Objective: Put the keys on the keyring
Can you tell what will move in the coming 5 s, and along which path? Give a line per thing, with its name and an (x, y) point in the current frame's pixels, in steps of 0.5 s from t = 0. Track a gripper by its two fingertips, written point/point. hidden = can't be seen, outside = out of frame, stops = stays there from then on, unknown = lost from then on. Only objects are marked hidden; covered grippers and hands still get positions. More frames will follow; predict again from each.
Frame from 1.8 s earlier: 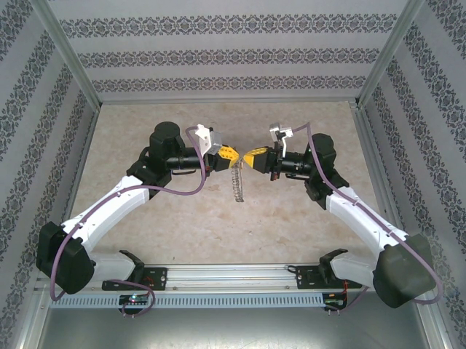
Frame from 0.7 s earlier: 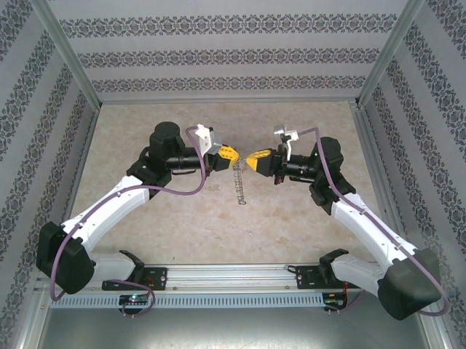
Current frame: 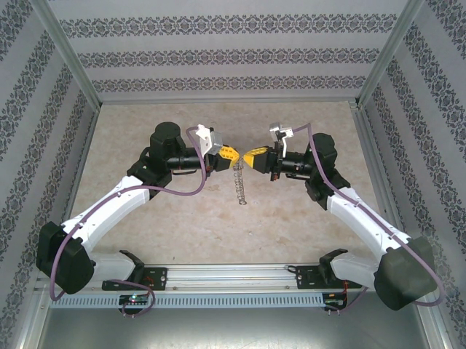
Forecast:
large metal keyring with small rings: (239, 178) (239, 175) (236, 175) (237, 178) (238, 178) (237, 174) (234, 166) (232, 159) (234, 159) (232, 169) (225, 168)
key with yellow tag: (243, 164) (244, 164) (241, 166) (243, 167) (243, 167) (242, 164) (240, 156) (238, 148) (240, 147) (239, 157) (234, 156)
robot's left gripper: (239, 157)/(239, 157) (238, 156)/(238, 156) (238, 156)/(238, 156) (240, 156)/(240, 156) (240, 156)/(240, 156) (240, 156)/(240, 156) (239, 154)/(239, 154) (225, 136)/(230, 146) (208, 135)/(217, 150) (215, 139)/(217, 148) (224, 142)/(224, 149)
robot's right gripper: (245, 157)/(245, 157) (247, 156)/(247, 156) (243, 159)/(243, 159) (251, 157)/(253, 153) (248, 158)/(250, 152) (243, 156)/(243, 151) (241, 156)/(241, 156) (237, 137)/(237, 137) (233, 136)/(233, 136) (234, 148)/(234, 148) (230, 148)/(230, 148)

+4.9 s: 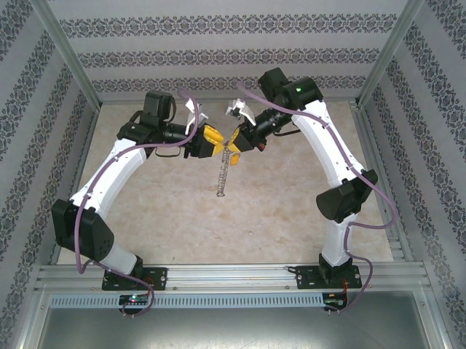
large metal keyring with small rings: (224, 169) (229, 164) (228, 169) (234, 166) (234, 158) (233, 157) (228, 155) (224, 155) (230, 159) (241, 164) (239, 164)
key with yellow tag: (234, 157) (233, 153) (232, 154) (234, 151) (234, 148) (236, 146) (234, 148) (234, 148) (239, 145) (241, 147) (240, 149)
robot's left gripper: (223, 141)/(223, 148) (227, 146)/(226, 152) (227, 147)/(227, 149) (228, 144)/(228, 145) (228, 139)/(228, 139) (230, 136)/(230, 136) (230, 135)/(230, 135) (231, 135)/(231, 136) (232, 136)/(232, 136) (234, 139)/(234, 139) (235, 140)/(235, 140)
robot's right gripper: (230, 149)/(230, 149) (228, 144)/(228, 144) (227, 144)/(227, 144) (228, 142)/(228, 136) (246, 140)/(250, 133) (234, 145)/(237, 136) (231, 147)/(231, 147) (235, 155)/(237, 148) (245, 135)/(247, 129) (236, 138)/(237, 132) (236, 136)/(237, 136)

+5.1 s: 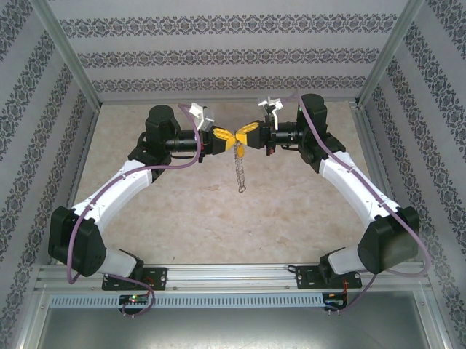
large metal keyring with small rings: (239, 164) (237, 151) (240, 160) (241, 161) (238, 162) (238, 162) (240, 161) (242, 159) (241, 156) (240, 154) (245, 156)
robot's left gripper: (235, 140)/(235, 140) (232, 129)/(233, 138) (235, 136)/(234, 142) (235, 139)/(234, 146) (237, 141)/(237, 146) (240, 144)/(240, 145) (239, 143)/(239, 143) (240, 138)/(240, 138) stops
robot's right gripper: (237, 136)/(237, 136) (241, 130)/(241, 130) (241, 139)/(241, 139) (240, 140)/(240, 140) (239, 141)/(239, 141) (238, 140)/(238, 140) (253, 147)/(256, 137) (243, 151)/(246, 141) (242, 150)/(244, 143) (244, 148)/(244, 148) (237, 157)/(238, 153)

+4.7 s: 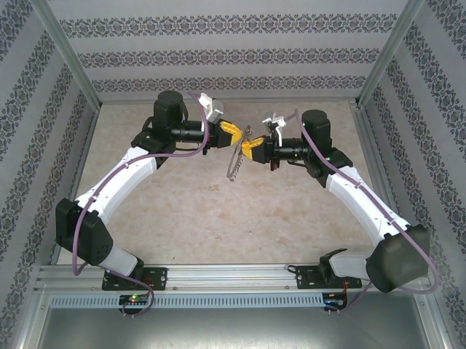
large metal keyring with small rings: (240, 153) (249, 158) (250, 159) (247, 159) (242, 159) (245, 159) (248, 156) (245, 157) (240, 159) (239, 159) (242, 161)
robot's left gripper: (241, 135)/(241, 135) (241, 134)/(241, 134) (242, 136)/(242, 136) (243, 136)/(243, 136) (243, 137)/(243, 137) (244, 137)/(244, 137) (244, 135)/(244, 138) (236, 125)/(237, 135) (237, 137)/(237, 143) stops
robot's right gripper: (243, 150)/(243, 150) (244, 157)/(246, 150) (251, 139)/(253, 133) (246, 135)/(248, 129) (246, 134)/(246, 132) (244, 136)/(245, 132) (247, 134)/(247, 134) (250, 124)/(250, 124) (243, 138)/(243, 138) stops

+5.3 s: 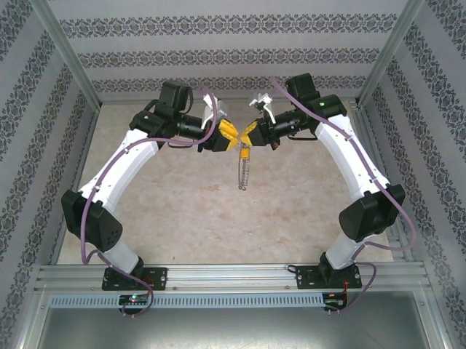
large metal keyring with small rings: (244, 162) (238, 161) (241, 161) (240, 160) (240, 162) (242, 160) (241, 157) (242, 153) (238, 151) (234, 150) (244, 158)
robot's left gripper: (237, 135)/(237, 142) (235, 132)/(236, 140) (238, 136)/(238, 143) (240, 139)/(240, 140) (242, 142)/(242, 143) (242, 136)/(242, 136) (242, 135)/(242, 135) stops
robot's right gripper: (242, 140)/(242, 140) (242, 139)/(242, 139) (241, 137)/(241, 137) (242, 137)/(242, 137) (251, 142)/(253, 133) (253, 152)/(256, 143) (246, 152)/(247, 145) (245, 148)/(245, 148) (245, 152)/(246, 151) (236, 157)/(238, 151) (253, 151)/(256, 142)

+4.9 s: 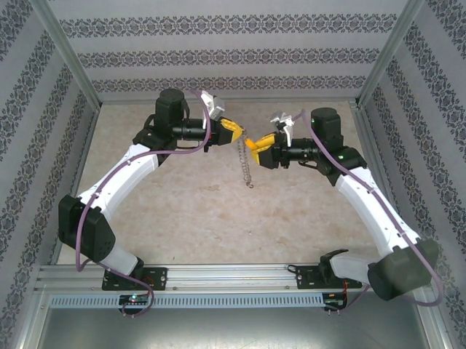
large metal keyring with small rings: (244, 158) (243, 157) (238, 154) (243, 153) (245, 148) (240, 146) (245, 158) (240, 158) (241, 156) stops
robot's right gripper: (251, 155)/(255, 147) (251, 140)/(255, 133) (248, 132)/(251, 126) (245, 130)/(247, 125) (244, 128)/(244, 128) (245, 124)/(245, 124) (246, 133)/(246, 133) (243, 135)/(243, 135) (243, 133)/(243, 133) (241, 128)/(241, 128) (241, 129)/(241, 129)

